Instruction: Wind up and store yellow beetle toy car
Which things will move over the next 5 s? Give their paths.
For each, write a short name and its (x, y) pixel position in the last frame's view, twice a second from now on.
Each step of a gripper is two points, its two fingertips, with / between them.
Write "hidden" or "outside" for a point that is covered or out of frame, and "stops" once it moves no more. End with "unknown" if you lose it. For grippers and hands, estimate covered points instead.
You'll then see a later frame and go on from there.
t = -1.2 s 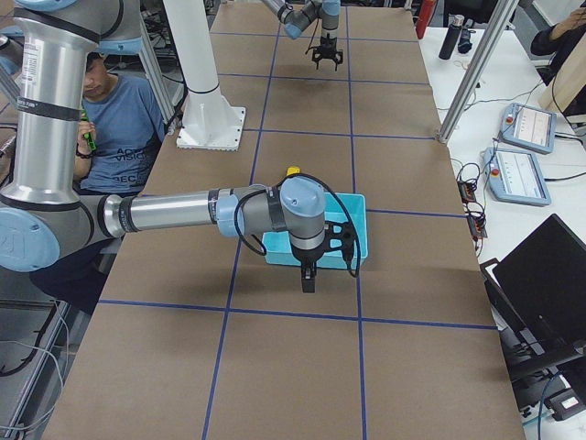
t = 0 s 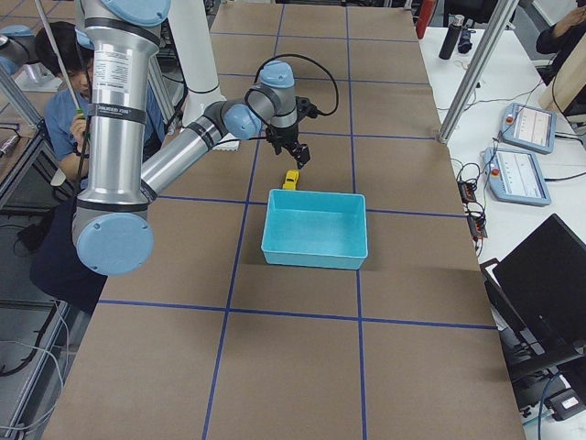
yellow beetle toy car: (291, 180) (291, 180) (291, 180) (291, 180) (291, 180) (291, 179) (291, 179) (295, 168) (303, 148) (310, 172) (317, 203)
robot's left gripper: outside/(348, 7) outside outside outside stops
robot's right gripper: (281, 154)/(301, 168) (283, 161)/(307, 165) (290, 168)/(313, 172) (283, 168)/(304, 173) (281, 172)/(303, 176) (283, 173)/(304, 177) (287, 176)/(300, 178) (292, 160)/(302, 162) (301, 140)/(312, 143) (299, 175)/(312, 177) (313, 216)/(327, 218)

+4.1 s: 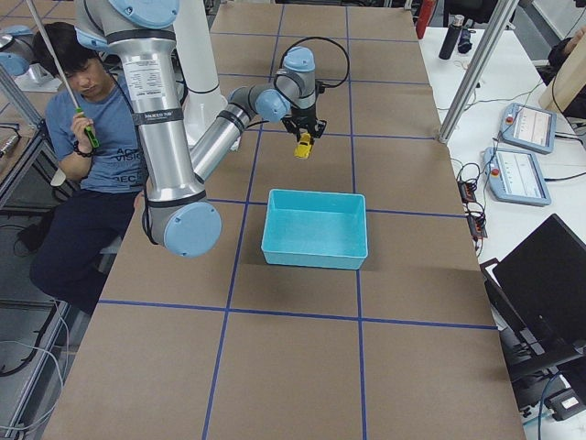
yellow beetle toy car: (304, 146) (311, 176) (318, 206) (324, 236) (319, 233) stops
robot's right gripper: (301, 142)/(313, 144) (300, 181)/(313, 183) (314, 218)/(327, 219) (318, 231)/(331, 232) (314, 227)/(326, 229) (311, 225)/(326, 226) (308, 208)/(333, 214) (335, 197)/(356, 214) (348, 228)/(355, 257) (340, 259)/(341, 291) (341, 268)/(342, 300)

